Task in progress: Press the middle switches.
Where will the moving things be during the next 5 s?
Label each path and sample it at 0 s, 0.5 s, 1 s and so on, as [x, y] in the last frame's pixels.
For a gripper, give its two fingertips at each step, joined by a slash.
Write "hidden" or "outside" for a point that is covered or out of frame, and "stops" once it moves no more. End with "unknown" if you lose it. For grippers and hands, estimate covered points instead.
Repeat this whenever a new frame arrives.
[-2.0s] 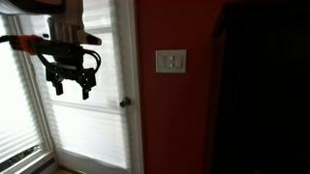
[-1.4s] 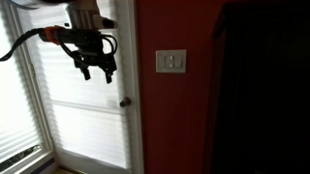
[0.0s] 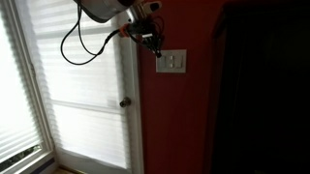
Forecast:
gripper: [160, 57]/[160, 57] [164, 57]/[164, 57] [165, 57]/[164, 57] [168, 57]/[168, 57] [171, 58]/[170, 58] [173, 58]/[173, 58] [173, 60]/[173, 60] [175, 58]/[174, 58] [173, 61]/[173, 61] [171, 60]/[171, 60] [171, 59]/[171, 59]

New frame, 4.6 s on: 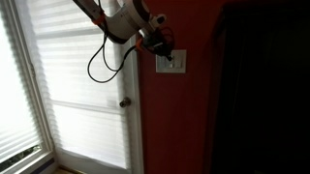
gripper: [171, 60]/[171, 60] [171, 59]/[171, 59] [171, 59]/[171, 59] [172, 59]/[171, 59] [174, 60]/[174, 60] [172, 66]/[172, 66] [172, 67]/[172, 67] [172, 68]/[171, 68] [172, 68]/[172, 68] [170, 72]/[170, 72] [161, 68]/[160, 68]

